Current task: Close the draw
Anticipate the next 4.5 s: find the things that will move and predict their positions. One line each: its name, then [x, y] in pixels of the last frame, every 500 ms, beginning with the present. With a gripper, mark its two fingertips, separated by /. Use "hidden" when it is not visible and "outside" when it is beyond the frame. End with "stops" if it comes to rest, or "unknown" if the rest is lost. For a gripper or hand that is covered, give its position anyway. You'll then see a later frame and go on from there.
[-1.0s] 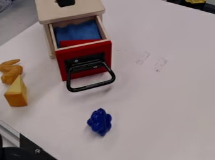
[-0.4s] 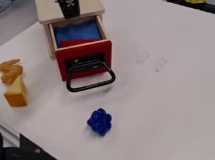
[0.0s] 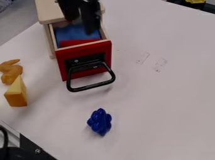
red wooden drawer with black handle: [82, 53] [82, 53] [82, 53] [82, 53] [82, 52] [80, 47] [77, 38] [74, 30] stops
black robot gripper: [71, 21]/[91, 34] [74, 54]/[106, 55] [70, 77]/[102, 76] [79, 71]/[110, 69] [86, 65]/[113, 63] [83, 56]/[109, 54] [79, 43]/[104, 41] [76, 32]/[99, 31] [77, 29]/[101, 28] [78, 27]/[102, 26]

